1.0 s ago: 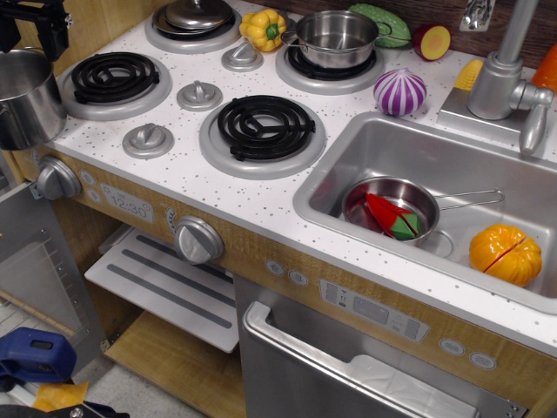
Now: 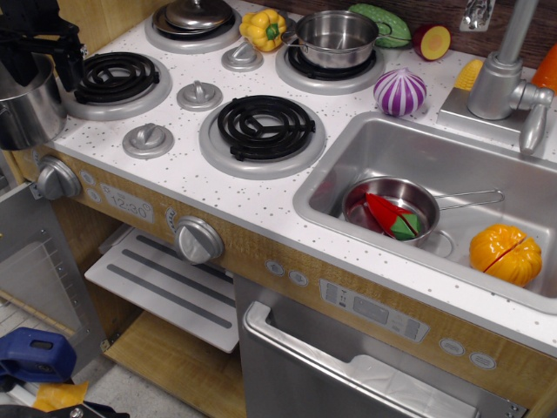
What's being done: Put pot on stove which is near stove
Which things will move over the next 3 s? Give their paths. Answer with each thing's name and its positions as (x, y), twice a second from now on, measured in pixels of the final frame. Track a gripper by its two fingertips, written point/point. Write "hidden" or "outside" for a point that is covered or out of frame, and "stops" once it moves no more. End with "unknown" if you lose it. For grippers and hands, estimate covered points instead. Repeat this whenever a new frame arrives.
tall stainless steel pot: (24, 98) (24, 98) (24, 98) (27, 94) (32, 86) (47, 71) (62, 47)
black robot gripper: (24, 84)/(71, 90) (34, 95)/(70, 104) (45, 99)/(54, 104) (49, 96)/(57, 100) (54, 88)/(63, 92) (75, 76)/(84, 80) (86, 53)/(95, 57)

